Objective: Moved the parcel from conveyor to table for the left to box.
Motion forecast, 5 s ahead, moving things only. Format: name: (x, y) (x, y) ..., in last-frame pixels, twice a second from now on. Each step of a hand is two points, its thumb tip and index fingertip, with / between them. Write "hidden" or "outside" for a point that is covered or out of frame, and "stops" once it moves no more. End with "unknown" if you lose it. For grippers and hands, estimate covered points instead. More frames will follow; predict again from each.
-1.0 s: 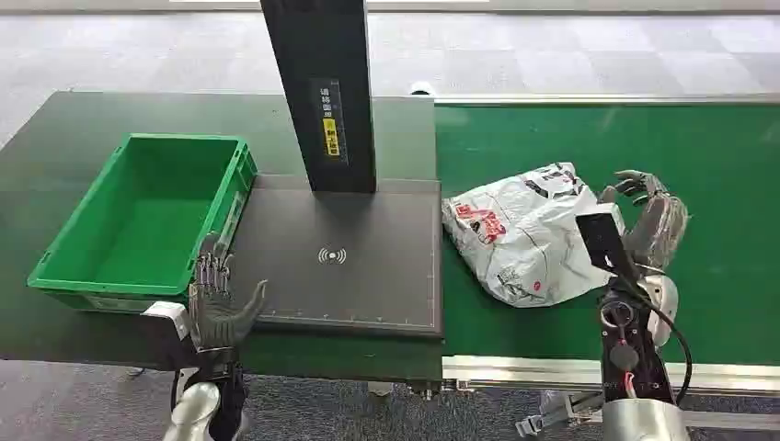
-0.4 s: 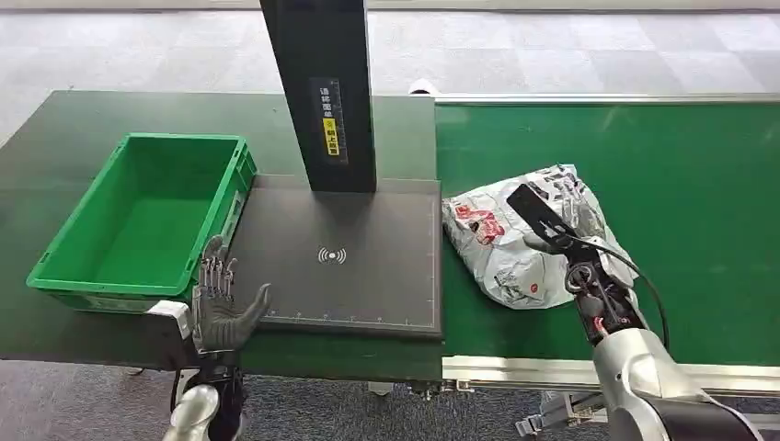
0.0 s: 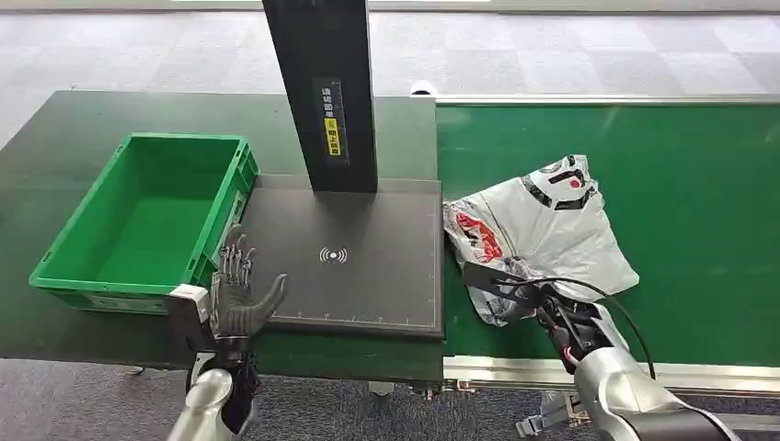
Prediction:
white plastic parcel with black and red logo: (540, 240) (539, 240) (540, 244) (524, 206) (551, 177) (494, 180) (392, 256) (381, 256) stops
white plastic parcel with red print: hidden hidden hidden hidden (776, 228) (774, 231) (771, 235) (769, 239) (767, 242) (764, 245) (761, 248)
left robot hand: (284, 275)/(252, 249) (295, 277)/(264, 251) (286, 280)/(255, 256) (261, 283)/(224, 259) (251, 279)/(214, 255) (202, 258)/(149, 241) (196, 255)/(141, 236) (211, 257)/(158, 238) (223, 258)/(173, 239) (302, 276)/(254, 220) (348, 290)/(334, 222)
right robot hand: (506, 287)/(512, 258) (502, 291)/(506, 268) (503, 284)/(512, 262) (529, 214)/(533, 193) (574, 190)/(586, 168) (469, 214)/(468, 182) (367, 294)/(350, 272) (347, 295)/(336, 253) (361, 287)/(370, 208) (429, 261)/(425, 190) (494, 242)/(523, 183)

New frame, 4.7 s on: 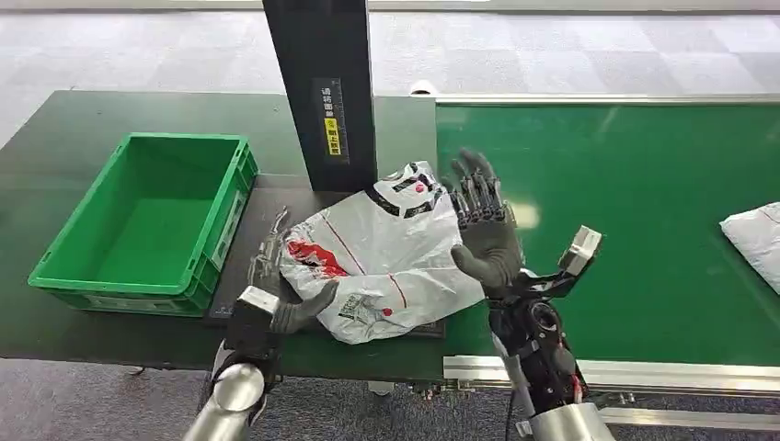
white plastic parcel with black and red logo: (384, 258) (387, 260) (390, 260) (392, 251) (387, 207) (282, 158) (112, 122) (152, 146) (191, 171) (195, 178) (199, 185)
white plastic parcel with red print: (763, 246) (760, 250) (757, 253) (753, 258) (751, 261) (745, 262) (739, 263) (732, 266) (726, 268) (720, 269) (713, 270)
left robot hand: (334, 283)/(286, 213) (357, 295)/(366, 228) (374, 313)/(410, 259) (387, 295)/(407, 255) (362, 272)/(364, 238) (272, 229)/(263, 200) (154, 163)/(134, 143) (151, 153)/(123, 128) (149, 143)/(112, 113) (112, 151)/(59, 146) (76, 160)/(6, 178)
right robot hand: (456, 250)/(447, 183) (520, 238)/(574, 184) (542, 236)/(619, 189) (539, 242)/(615, 193) (538, 244)/(614, 195) (533, 247)/(606, 197) (525, 250)/(595, 197) (520, 257)/(586, 202) (516, 264)/(576, 207) (512, 262)/(573, 204) (508, 259)/(569, 201)

